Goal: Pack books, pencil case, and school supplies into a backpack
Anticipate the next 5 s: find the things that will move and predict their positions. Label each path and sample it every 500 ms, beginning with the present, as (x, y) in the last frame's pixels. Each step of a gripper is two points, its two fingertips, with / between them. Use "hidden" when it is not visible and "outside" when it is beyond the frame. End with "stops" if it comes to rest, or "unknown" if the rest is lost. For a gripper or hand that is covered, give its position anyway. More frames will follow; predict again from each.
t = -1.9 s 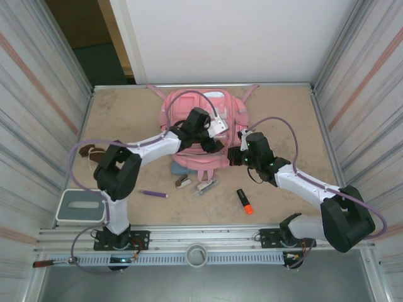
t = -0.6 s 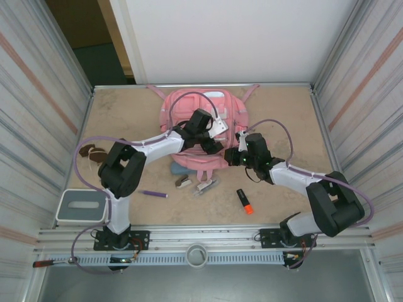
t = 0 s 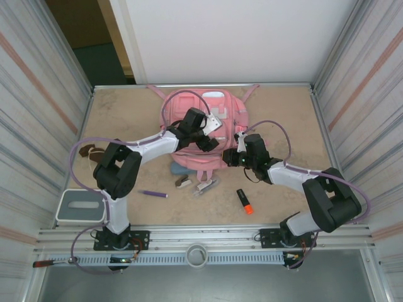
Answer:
robot's left gripper: (205, 126)/(216, 141) (203, 125)/(214, 140) (211, 126)/(220, 144) (215, 130)/(223, 148) (216, 130)/(224, 148) (220, 137)/(223, 144) (219, 129)/(221, 133) (213, 120)/(215, 123) (213, 118)/(215, 121) (210, 114)/(211, 116) (209, 114)/(211, 116)
robot's right gripper: (223, 151)/(224, 151) (225, 149)/(225, 149) (225, 149)/(226, 149) (226, 153)/(226, 153) (225, 153)/(225, 153) (226, 153)/(226, 153) (228, 150)/(228, 150) (229, 148)/(230, 148) stops

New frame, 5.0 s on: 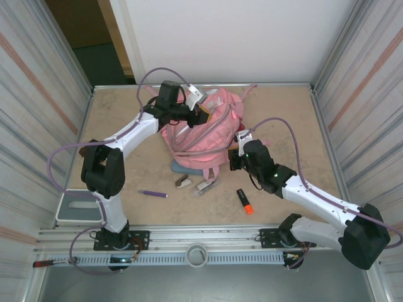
pink backpack: (202, 126) (201, 126) (200, 126) (200, 127) (199, 127) (202, 127) (207, 127) (210, 125) (220, 122) (215, 121) (213, 121)
robot's left gripper: (209, 114)/(211, 116) (206, 111)/(207, 112) (201, 113)/(207, 118) (208, 135)/(213, 148) (214, 148)/(215, 151) (212, 150)/(212, 150) (205, 145)/(205, 146) (203, 145)/(203, 146) (200, 135)/(200, 136) (156, 120)/(166, 120) (186, 127)/(201, 131)
robot's right gripper: (231, 146)/(231, 146) (228, 146)/(228, 146) (228, 147)/(229, 147) (227, 145)/(228, 145) (229, 145)/(229, 145) (244, 139)/(244, 139) (253, 131)/(254, 132) (248, 119)/(257, 126) (256, 128)/(256, 128) (228, 148)/(234, 151) (236, 134)/(245, 137)

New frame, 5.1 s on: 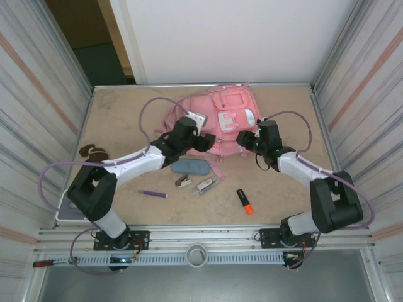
robot's left gripper: (197, 130)/(212, 136) (209, 137)/(224, 145) (211, 135)/(227, 145) (211, 137)/(222, 145) (215, 141)/(220, 145) (215, 143)/(219, 145) (215, 144)/(220, 147) (214, 148)/(218, 151) (214, 150)/(217, 152) (217, 150)/(219, 151) (217, 147)/(221, 149)
robot's right gripper: (240, 134)/(248, 137) (241, 139)/(246, 142) (240, 140)/(245, 144) stops

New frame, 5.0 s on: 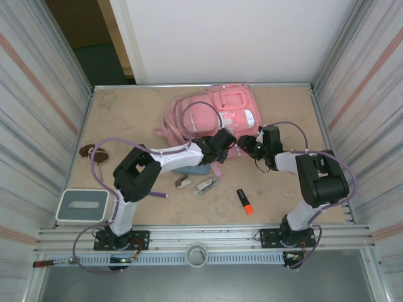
robot's left gripper: (217, 147)/(221, 149) (216, 146)/(217, 146) (212, 142)/(213, 142) (213, 142)/(220, 145) (211, 140)/(218, 142) (214, 141)/(214, 141) (214, 141)/(214, 142) (214, 139)/(214, 139) (207, 142)/(207, 143) (204, 146)/(207, 147) (203, 151)/(205, 152)

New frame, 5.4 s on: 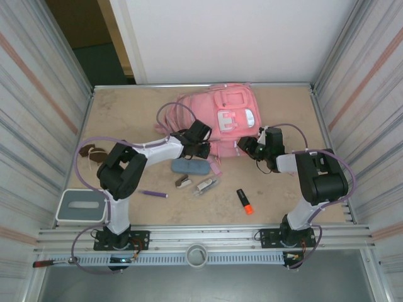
pink backpack: (213, 120) (213, 120) (213, 120) (213, 120) (213, 120) (213, 120) (213, 120) (220, 120) (223, 120) (224, 120) (227, 119)
robot's left gripper: (203, 149)/(207, 150) (206, 144)/(208, 145) (204, 146)/(208, 147) (205, 147)/(206, 148) (207, 147)/(207, 147) (207, 147)/(208, 147) (202, 145)/(203, 145) (195, 144)/(195, 144) (196, 135)/(197, 135) (188, 132)/(188, 132) (194, 135)/(194, 135)
robot's right gripper: (239, 141)/(243, 145) (239, 141)/(244, 145) (239, 141)/(244, 145) (240, 141)/(245, 145) (234, 140)/(243, 144) (232, 133)/(241, 138) (241, 131)/(241, 131) (249, 130)/(249, 130) (250, 127)/(250, 127) (251, 127)/(251, 127) (253, 123)/(253, 123)

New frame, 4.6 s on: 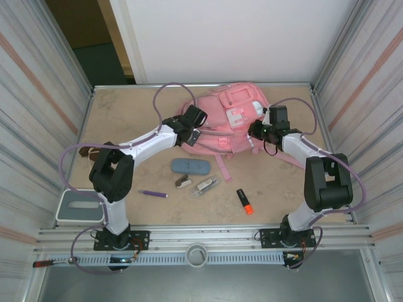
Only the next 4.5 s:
pink backpack: (224, 120) (227, 118) (234, 116) (235, 116) (236, 116) (240, 118) (242, 121) stops
robot's left gripper: (187, 132)/(187, 132) (197, 134)/(198, 134) (221, 135)/(221, 135) (221, 136)/(221, 137) (219, 138)/(219, 138) (202, 132)/(203, 132) (216, 137)/(217, 137) (222, 141)/(222, 141) (222, 141)/(222, 141) (204, 136)/(205, 136)
robot's right gripper: (251, 127)/(251, 127) (254, 121)/(255, 121) (248, 121)/(258, 126) (233, 135)/(242, 143) (237, 138)/(237, 138) (249, 141)/(249, 141) (263, 135)/(264, 136) (257, 147)/(264, 154) (254, 145)/(255, 145) (263, 145)/(263, 145)

